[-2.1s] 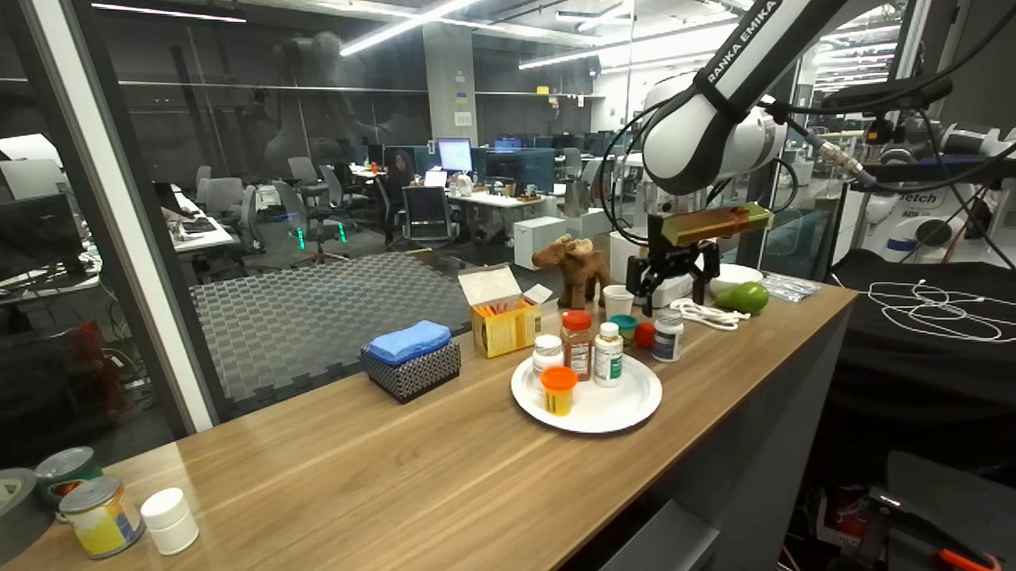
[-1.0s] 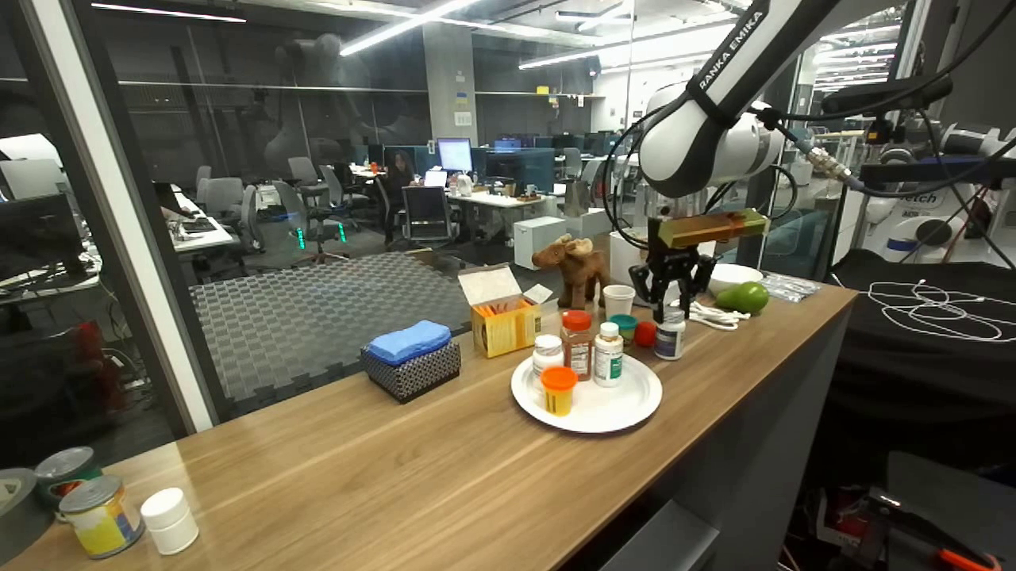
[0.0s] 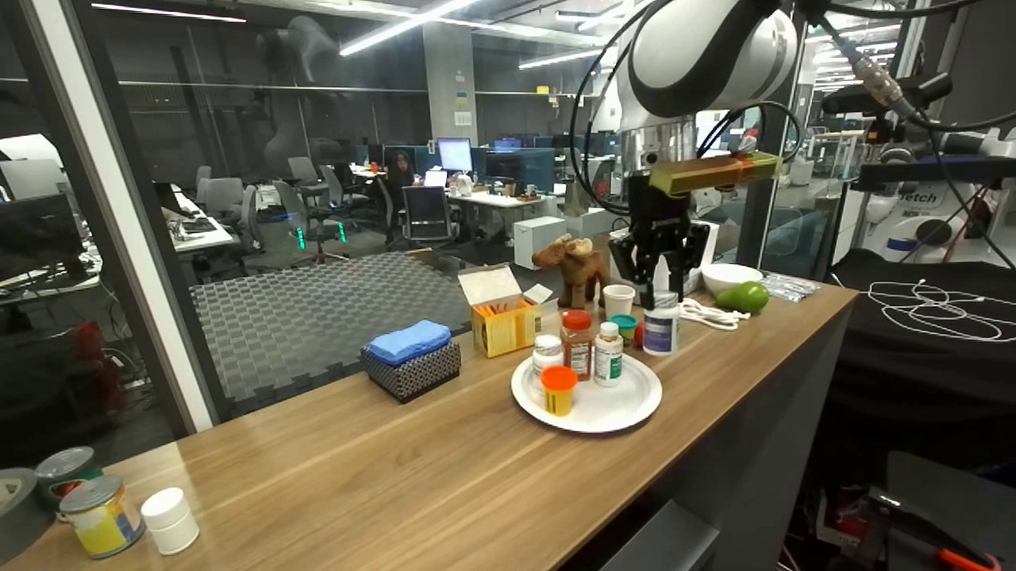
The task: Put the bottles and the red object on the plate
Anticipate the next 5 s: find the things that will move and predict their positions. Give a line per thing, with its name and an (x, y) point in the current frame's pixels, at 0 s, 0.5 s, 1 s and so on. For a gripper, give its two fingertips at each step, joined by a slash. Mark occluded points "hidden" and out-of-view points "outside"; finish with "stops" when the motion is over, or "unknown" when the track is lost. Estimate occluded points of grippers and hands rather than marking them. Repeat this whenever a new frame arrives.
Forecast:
white bottle with blue label: (660, 325) (630, 365) (599, 371) (596, 368) (593, 365) (586, 371) stops
gripper: (676, 302)/(651, 308) (642, 340)/(618, 350) (614, 350)/(589, 359) (609, 352)/(585, 361) (605, 343)/(582, 352) (606, 345)/(574, 357) (610, 320)/(561, 335) (647, 284)/(594, 290) (665, 312)/(608, 313) (654, 335)/(600, 332) (644, 328)/(594, 323)

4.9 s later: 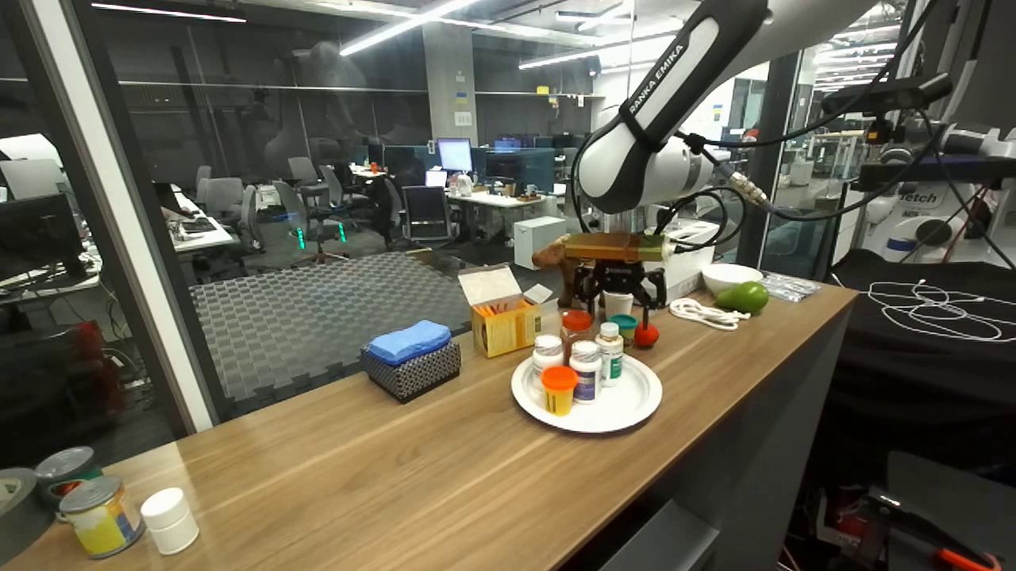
Play-Doh tub with teal lid: (622, 332) (622, 331) (616, 328) (613, 319) (624, 295) (631, 331) (638, 368) (629, 387) (610, 395) (598, 390) (596, 392)
gripper: (645, 329)/(595, 324) (643, 330)/(596, 324) (632, 328)/(605, 324) (629, 319)/(603, 315) (640, 296)/(611, 291) (669, 333)/(632, 328) (664, 367)/(625, 365) (647, 385)/(610, 384) (624, 387)/(589, 386) (610, 381)/(576, 380) (610, 382)/(575, 382)

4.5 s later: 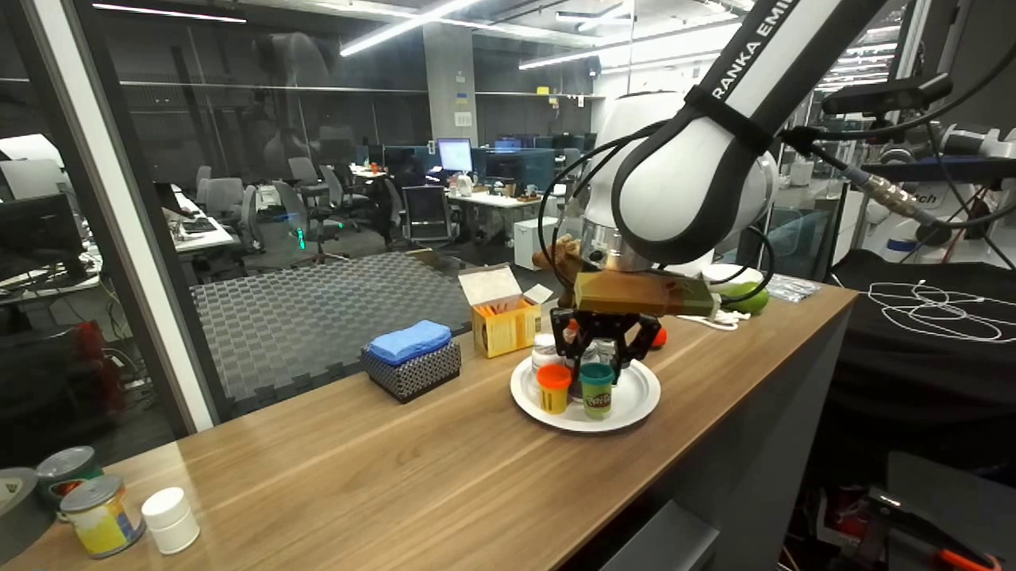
red toy tomato: (654, 335) (654, 335) (654, 335) (654, 335) (654, 335) (654, 335) (654, 335) (654, 335) (653, 333) (652, 307) (654, 332)
gripper: (610, 382)/(576, 380) (610, 382)/(574, 382) (627, 390)/(565, 392) (643, 352)/(583, 355) (689, 297)/(632, 298) (680, 323)/(628, 329) (681, 326)/(632, 334) (675, 333)/(633, 341) (666, 339)/(642, 343) (666, 312)/(641, 314) (670, 339)/(640, 341)

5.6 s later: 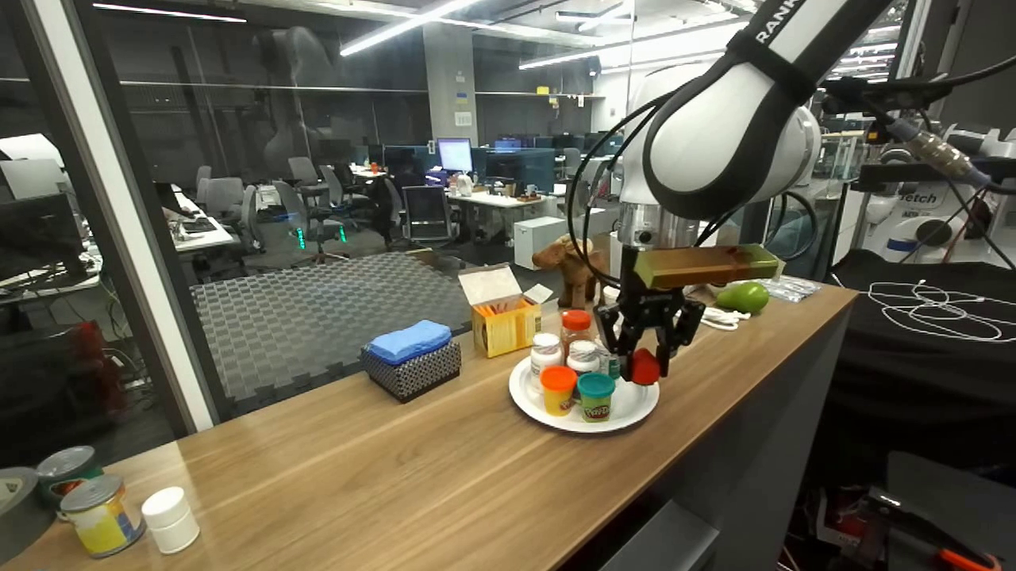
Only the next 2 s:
red toy tomato: (643, 368) (632, 373) (621, 377) (618, 393) (618, 393)
gripper: (659, 374)/(628, 379) (652, 380)/(622, 385) (637, 383)/(608, 389) (651, 375)/(604, 384) (688, 317)/(632, 324)

